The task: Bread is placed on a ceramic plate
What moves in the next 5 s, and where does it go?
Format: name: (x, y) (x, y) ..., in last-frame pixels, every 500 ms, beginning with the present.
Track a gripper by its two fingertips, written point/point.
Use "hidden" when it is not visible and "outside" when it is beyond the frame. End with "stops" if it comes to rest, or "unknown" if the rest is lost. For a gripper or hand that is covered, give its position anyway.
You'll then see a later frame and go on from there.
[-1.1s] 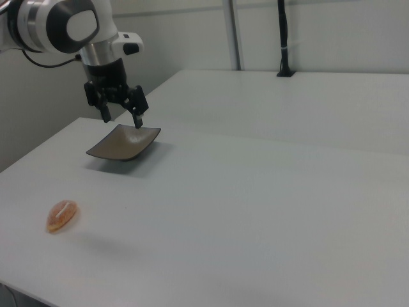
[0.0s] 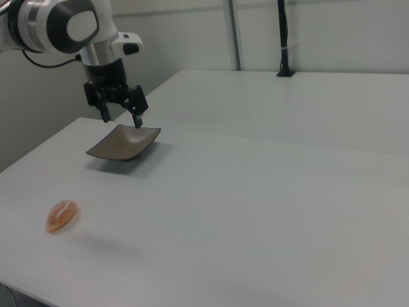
oval bread roll: (62, 216) (62, 216) (62, 216) (62, 216) (62, 216) (62, 216) (62, 216) (63, 215) (64, 209) (75, 176) (97, 159)
gripper: (140, 126)/(110, 121) (113, 121)/(83, 118) (72, 134)/(42, 133) (66, 163)/(37, 163) (69, 196)/(41, 195) (70, 212)/(44, 211) (73, 214)/(47, 214) (68, 219)/(54, 219) (66, 214)/(58, 214) (78, 180)/(69, 180) (111, 148)/(103, 147)

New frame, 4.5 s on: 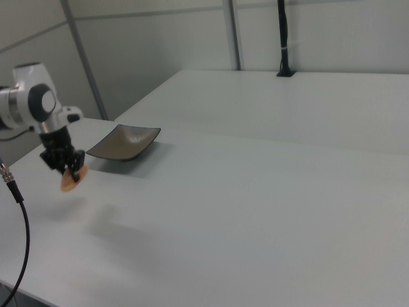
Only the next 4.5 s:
oval bread roll: (74, 177) (95, 160) (117, 142) (124, 141) (126, 144) stops
gripper: (76, 183)/(68, 183) (109, 149)/(101, 148) (125, 140)/(117, 138) (130, 143)/(122, 142) (132, 148)/(118, 146) (136, 145)/(115, 142) (130, 118)/(109, 115) (117, 99)/(96, 92) (127, 112)/(107, 103) (142, 120)/(116, 115)

